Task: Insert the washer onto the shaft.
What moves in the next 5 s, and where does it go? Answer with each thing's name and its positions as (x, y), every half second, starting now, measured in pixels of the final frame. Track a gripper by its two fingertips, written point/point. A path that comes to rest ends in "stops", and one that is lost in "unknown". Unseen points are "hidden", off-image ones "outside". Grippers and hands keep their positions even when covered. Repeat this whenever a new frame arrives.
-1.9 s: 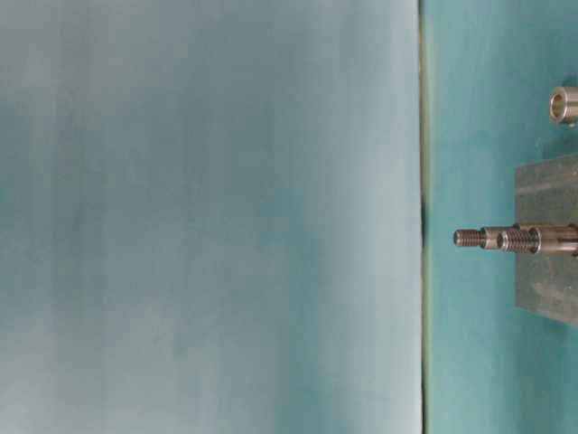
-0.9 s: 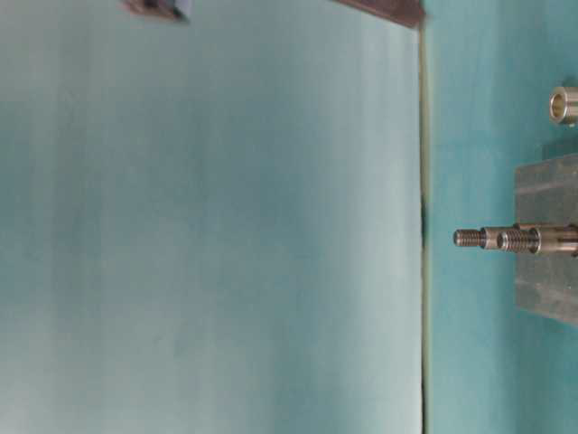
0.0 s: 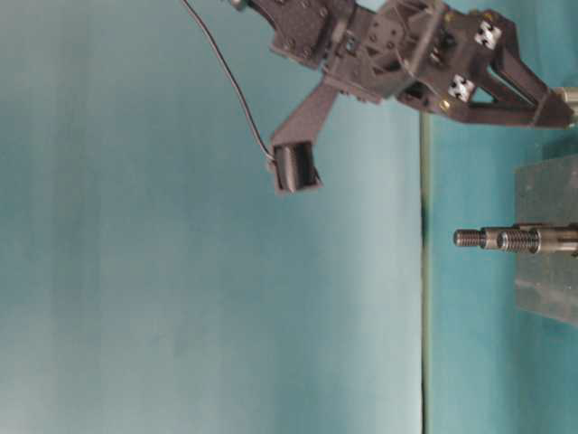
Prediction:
small metal washer: (565, 106) (568, 104) (529, 127) (455, 189) (435, 237) (448, 235) (449, 238) (492, 239) (508, 238) stops
robot's right gripper: (568, 125)/(523, 118) outside/(547, 112) (565, 120)/(546, 118) (438, 195)/(428, 189) (438, 255)/(428, 247) (451, 247)/(440, 239) (447, 257)/(436, 249) (463, 249)/(445, 237) (431, 256)/(409, 236) (436, 111)/(415, 118) outside/(560, 76)

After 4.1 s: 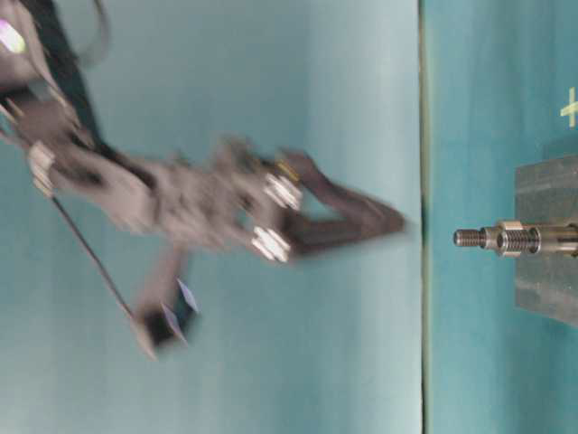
large metal washer: hidden hidden hidden hidden hidden hidden hidden hidden (472, 229) (482, 233) (493, 237)
robot's right gripper: (399, 230)/(382, 213) (485, 90)/(456, 103) outside outside outside outside (483, 147)/(470, 146) (448, 234)/(438, 229) (478, 248)/(464, 243) (499, 254)/(483, 249) (500, 256)/(484, 250)

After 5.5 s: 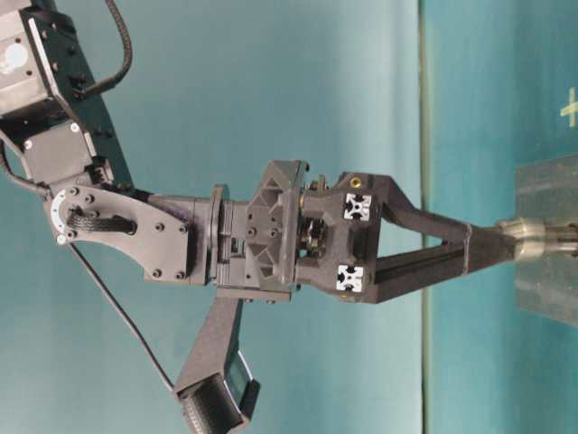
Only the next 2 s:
large metal washer: (526, 239) (529, 239) (544, 239) (558, 240) (566, 241)
robot's right gripper: (509, 258)/(484, 250) (493, 259)/(468, 249) (538, 264)/(495, 248) (542, 277)/(508, 254) (517, 277)/(491, 251)

